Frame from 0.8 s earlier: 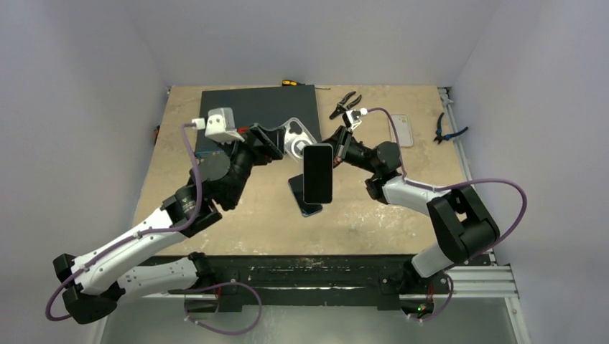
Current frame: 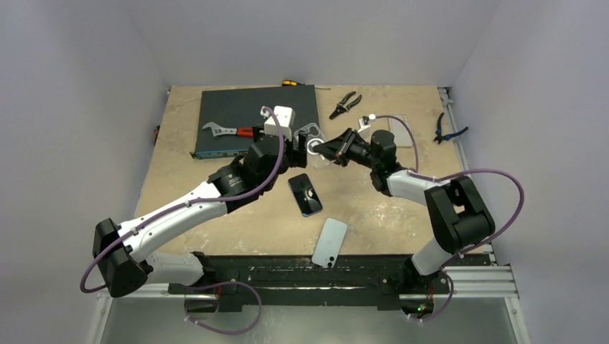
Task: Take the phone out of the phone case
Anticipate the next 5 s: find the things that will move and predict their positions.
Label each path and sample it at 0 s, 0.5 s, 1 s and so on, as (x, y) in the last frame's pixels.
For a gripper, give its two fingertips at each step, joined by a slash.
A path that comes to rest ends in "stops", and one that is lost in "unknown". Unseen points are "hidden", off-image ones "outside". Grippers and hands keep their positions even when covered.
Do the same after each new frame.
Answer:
light blue phone with black screen: (329, 242) (329, 242) (329, 242) (329, 242) (329, 242) (329, 242) (328, 242) (324, 231) (326, 195) (332, 177) (329, 168)
clear phone case with white ring: (314, 145) (352, 147) (368, 142) (371, 140) stops
robot's left gripper: (277, 138)/(304, 143) (270, 150)/(294, 150) (269, 163)/(291, 163) (271, 169)/(293, 170) (282, 183)/(299, 186) (284, 188)/(300, 192) (284, 188)/(300, 192) (283, 189)/(299, 192) (274, 168)/(292, 172) (292, 161)/(307, 159) (298, 150)/(305, 134)
robot's right gripper: (314, 147)/(314, 149) (350, 146)/(351, 148) (367, 145)/(368, 147) (372, 129)/(388, 145) (348, 166)/(366, 174) (333, 214)/(348, 216) (327, 227)/(335, 226) (326, 224)/(326, 224) (336, 179)/(336, 178) (336, 167)/(337, 165) (319, 186)/(320, 184)

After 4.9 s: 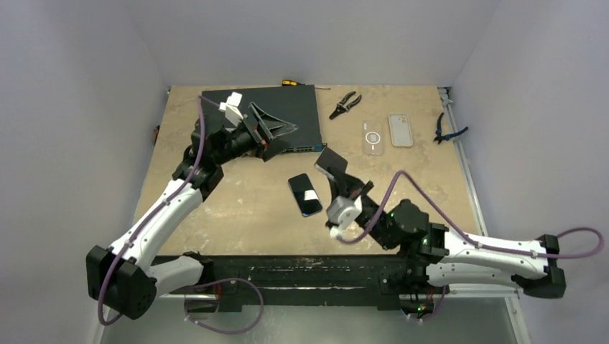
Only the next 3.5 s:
light blue phone with black screen: (331, 163) (324, 185) (321, 198) (323, 198) (319, 188) (285, 161) (263, 192) (266, 202)
robot's left gripper: (289, 143)/(297, 128) (313, 173)/(320, 164) (320, 183)/(320, 183) (321, 185)/(323, 181) (319, 179)/(319, 179) (269, 137)/(269, 137) (253, 189)/(253, 188) (258, 192)/(258, 192)
robot's right gripper: (327, 167)/(328, 166) (316, 201)/(317, 200) (313, 210)/(314, 209) (315, 211)/(315, 210) (311, 218)/(314, 208) (299, 249)/(314, 217) (315, 203)/(340, 194) (317, 190)/(343, 184)

